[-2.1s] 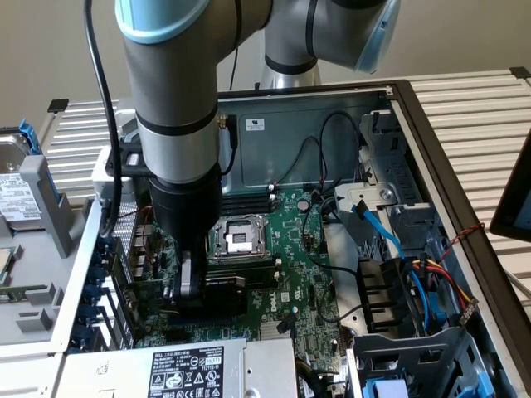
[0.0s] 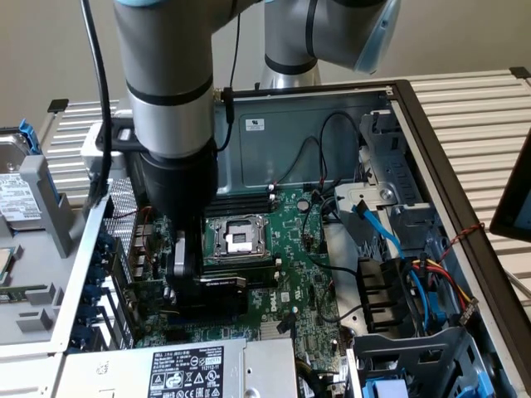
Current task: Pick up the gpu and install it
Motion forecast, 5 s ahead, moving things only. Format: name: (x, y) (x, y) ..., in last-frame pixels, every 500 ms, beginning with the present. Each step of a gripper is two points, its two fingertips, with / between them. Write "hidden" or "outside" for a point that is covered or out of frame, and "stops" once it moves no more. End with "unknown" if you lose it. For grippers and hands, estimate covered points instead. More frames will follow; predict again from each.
robot gripper: (187, 303)/(191, 278) (187, 297)/(190, 276) (187, 290)/(190, 274) (187, 283)/(189, 273) (187, 278)/(188, 271) (186, 276)/(187, 270) (184, 274)/(185, 268) (183, 269)/(184, 264) (182, 271)/(182, 266) (180, 274)/(181, 269) (179, 276)/(180, 271)

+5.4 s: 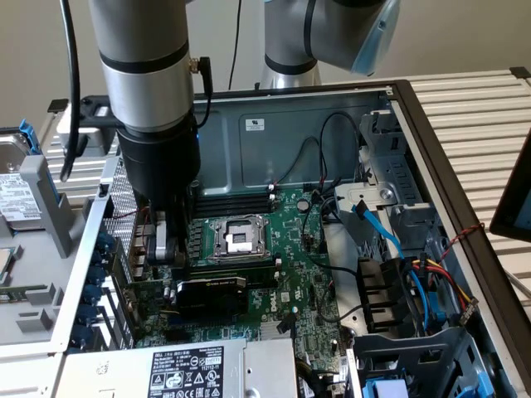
robot gripper: (178, 279)/(179, 274) (179, 280)/(180, 275) (180, 281)/(180, 276) (180, 283)/(181, 278) (180, 284)/(181, 279) (180, 284)/(181, 279) (181, 279)/(181, 274) (186, 276)/(187, 271) (197, 277)/(198, 272) (201, 279)/(202, 274) (202, 280)/(203, 275)

